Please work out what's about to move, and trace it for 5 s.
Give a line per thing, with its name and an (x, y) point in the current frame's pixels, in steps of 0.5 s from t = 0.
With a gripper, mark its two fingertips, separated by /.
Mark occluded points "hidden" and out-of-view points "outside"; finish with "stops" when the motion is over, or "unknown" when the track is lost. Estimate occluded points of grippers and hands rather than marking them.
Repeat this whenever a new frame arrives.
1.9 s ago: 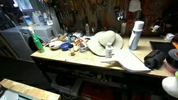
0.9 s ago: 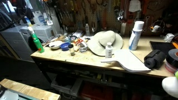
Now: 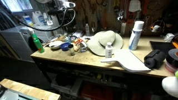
gripper: (74, 31)/(67, 31) (80, 36)/(73, 35) (79, 36)/(72, 35) (79, 41)/(69, 40) (76, 42)/(66, 42) (79, 39)/(70, 40) (86, 38)/(78, 41) (85, 40)/(77, 43) (85, 41)/(79, 44) (84, 43)/(81, 44) (85, 41)/(82, 43)

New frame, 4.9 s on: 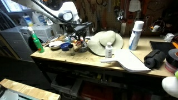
round silver lid: (84, 45) (79, 42) (71, 39) (63, 38) (65, 38) (64, 39) (63, 41) (63, 43) (64, 44) stops
small glass jar with black cap: (72, 50) (72, 50) (71, 50) (64, 54) (60, 55) (60, 55) (61, 56) (62, 57) (63, 58) (62, 57) (62, 56)
gripper: (85, 41)/(82, 43) (80, 38)/(77, 40) (73, 37)/(70, 39) (63, 35)/(59, 37) (64, 34)/(62, 36) (64, 37)/(61, 39) (63, 38)/(60, 40) (65, 40)/(62, 41) (66, 40)/(62, 42) (73, 36)/(66, 40) (82, 38)/(73, 43)

